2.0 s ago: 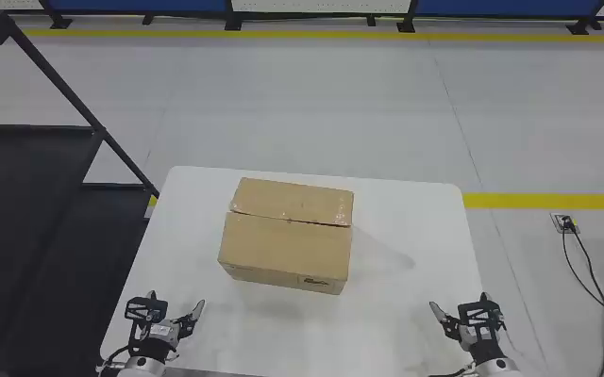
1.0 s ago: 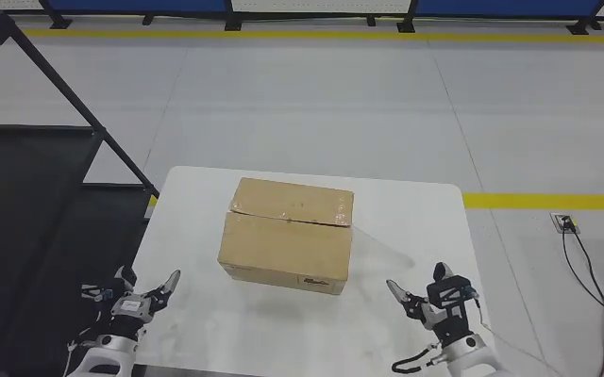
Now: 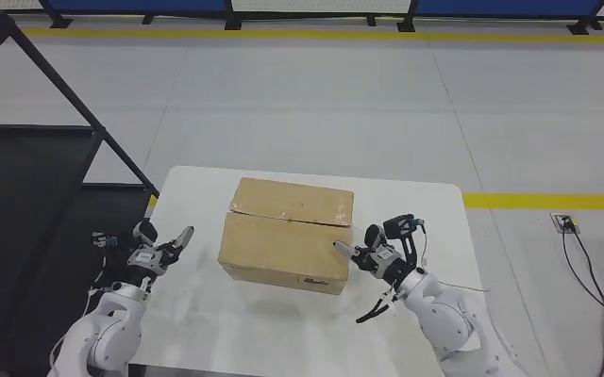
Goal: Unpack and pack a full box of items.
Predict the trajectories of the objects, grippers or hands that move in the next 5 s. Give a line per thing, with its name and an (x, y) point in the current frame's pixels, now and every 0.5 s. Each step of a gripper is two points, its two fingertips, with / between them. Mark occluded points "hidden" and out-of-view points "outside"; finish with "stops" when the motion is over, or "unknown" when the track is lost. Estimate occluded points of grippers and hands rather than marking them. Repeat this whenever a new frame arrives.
robot's left gripper: (144, 225)/(193, 229) (155, 220)/(203, 225) (172, 223)/(216, 238) (195, 249)/(232, 283) (205, 250)/(242, 286) (212, 246)/(250, 282) (217, 245)/(255, 281) (222, 244)/(259, 282) (219, 245)/(257, 281) (227, 245)/(263, 283) (222, 250)/(259, 286)
robot's right gripper: (332, 246)/(369, 230) (329, 245)/(347, 227) (348, 318)/(341, 265) (338, 318)/(343, 277) (342, 264)/(343, 258) (350, 225)/(345, 247) (348, 195)/(343, 230) (347, 165)/(340, 199) (328, 142)/(336, 172) (333, 136)/(337, 171) (333, 128)/(344, 166)

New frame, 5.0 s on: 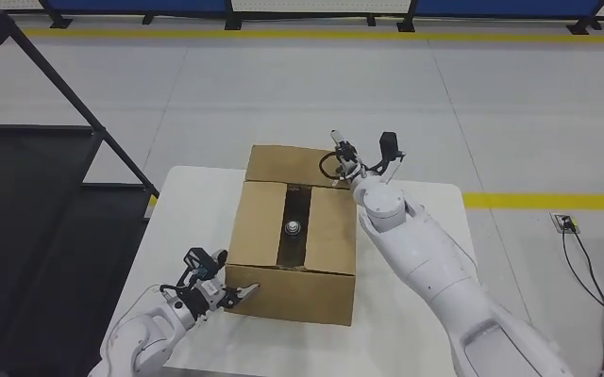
robot's left gripper: (222, 250)/(259, 286) (223, 254)/(260, 291) (225, 256)/(262, 294) (197, 244)/(238, 276) (154, 240)/(200, 258) (168, 242)/(215, 263) (192, 238)/(241, 266) (193, 228)/(244, 249) (189, 226)/(241, 243) stops
robot's right gripper: (333, 128)/(344, 166) (325, 140)/(340, 177) (320, 141)/(337, 177) (286, 137)/(303, 166) (260, 188)/(291, 204) (249, 184)/(273, 211) (228, 164)/(250, 196) (230, 161)/(254, 190) (238, 161)/(264, 186) (258, 169)/(287, 191) (261, 149)/(285, 173)

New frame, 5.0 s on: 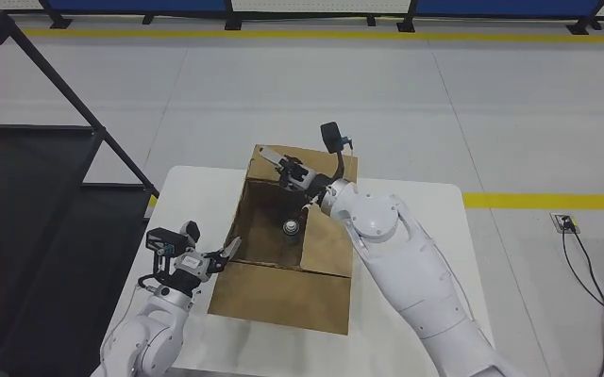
robot's left gripper: (189, 223)/(241, 239) (183, 223)/(235, 237) (137, 222)/(189, 221) (130, 232)/(178, 225) (180, 224)/(234, 249) (174, 223)/(230, 242) (181, 228)/(235, 253) (182, 225)/(236, 248) (148, 226)/(203, 230) (157, 242)/(209, 244) (176, 242)/(226, 251)
robot's right gripper: (261, 149)/(285, 173) (255, 142)/(282, 164) (281, 128)/(299, 154) (314, 117)/(317, 146) (318, 125)/(320, 154) (250, 196)/(287, 212) (230, 180)/(264, 203) (211, 166)/(243, 194) (213, 166)/(244, 190) (294, 121)/(293, 150) (335, 126)/(322, 153)

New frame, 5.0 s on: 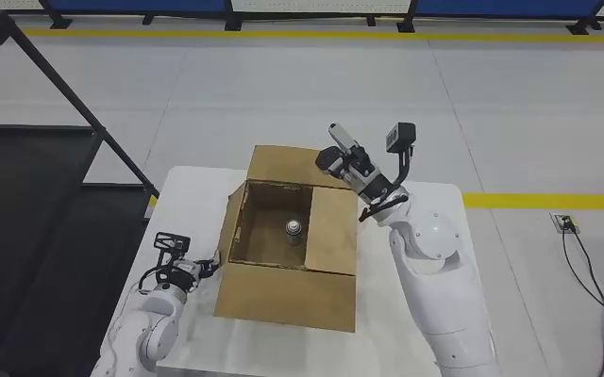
robot's left gripper: (176, 242)/(226, 251) (152, 230)/(206, 234) (150, 205)/(213, 215) (253, 211)/(297, 233) (264, 218)/(306, 242) (294, 237)/(325, 249) (310, 243)/(336, 250) (311, 230)/(335, 240) (325, 220)/(355, 235) (294, 222)/(328, 231) (281, 222)/(316, 229)
robot's right gripper: (335, 126)/(322, 153) (336, 125)/(325, 153) (383, 126)/(372, 152) (412, 142)/(404, 169) (421, 150)/(414, 179) (428, 149)/(423, 179) (431, 153)/(424, 182) (396, 175)/(405, 205) (414, 165)/(412, 196) (394, 193)/(386, 224) (394, 193)/(379, 228)

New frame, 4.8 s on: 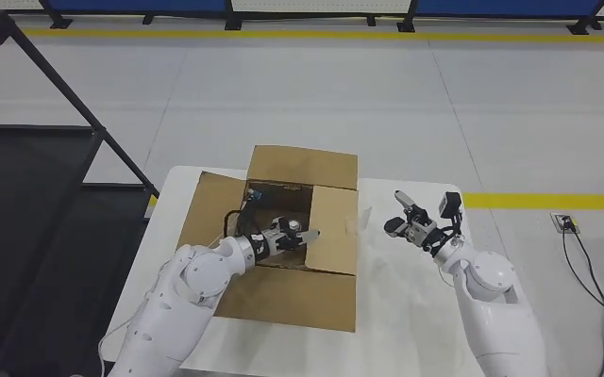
robot's left gripper: (284, 225)/(319, 233) (277, 219)/(311, 225) (270, 220)/(304, 225) (266, 223)/(300, 228) (266, 224)/(299, 229) (263, 224)/(297, 228) (261, 224)/(295, 228) (261, 225)/(295, 231) (261, 229)/(295, 235) (263, 233)/(298, 242) (264, 237)/(298, 246)
robot's right gripper: (398, 190)/(388, 223) (390, 193)/(368, 230) (395, 185)/(363, 220) (412, 180)/(371, 211) (389, 188)/(361, 228) (393, 181)/(357, 217) (415, 175)/(369, 203) (434, 179)/(387, 202) (444, 191)/(403, 211) (438, 212)/(403, 233) (436, 222)/(400, 241)

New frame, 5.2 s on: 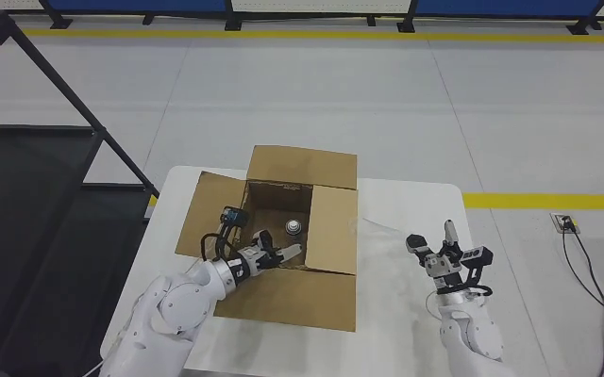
robot's left gripper: (267, 237)/(301, 248) (295, 243)/(326, 252) (309, 237)/(339, 245) (331, 224)/(372, 247) (362, 228)/(408, 263) (373, 235)/(419, 269) (375, 240)/(421, 272) (381, 227)/(428, 263) (315, 199)/(362, 235) (167, 201)/(204, 214) (92, 241)/(113, 240)
robot's right gripper: (453, 220)/(411, 236) (465, 216)/(421, 230) (473, 213)/(428, 227) (496, 211)/(445, 222) (511, 216)/(459, 226) (550, 227)/(489, 230) (554, 230)/(493, 232) (553, 218)/(493, 223) (502, 175)/(463, 188) (377, 159)/(388, 169) (293, 215)/(336, 194)

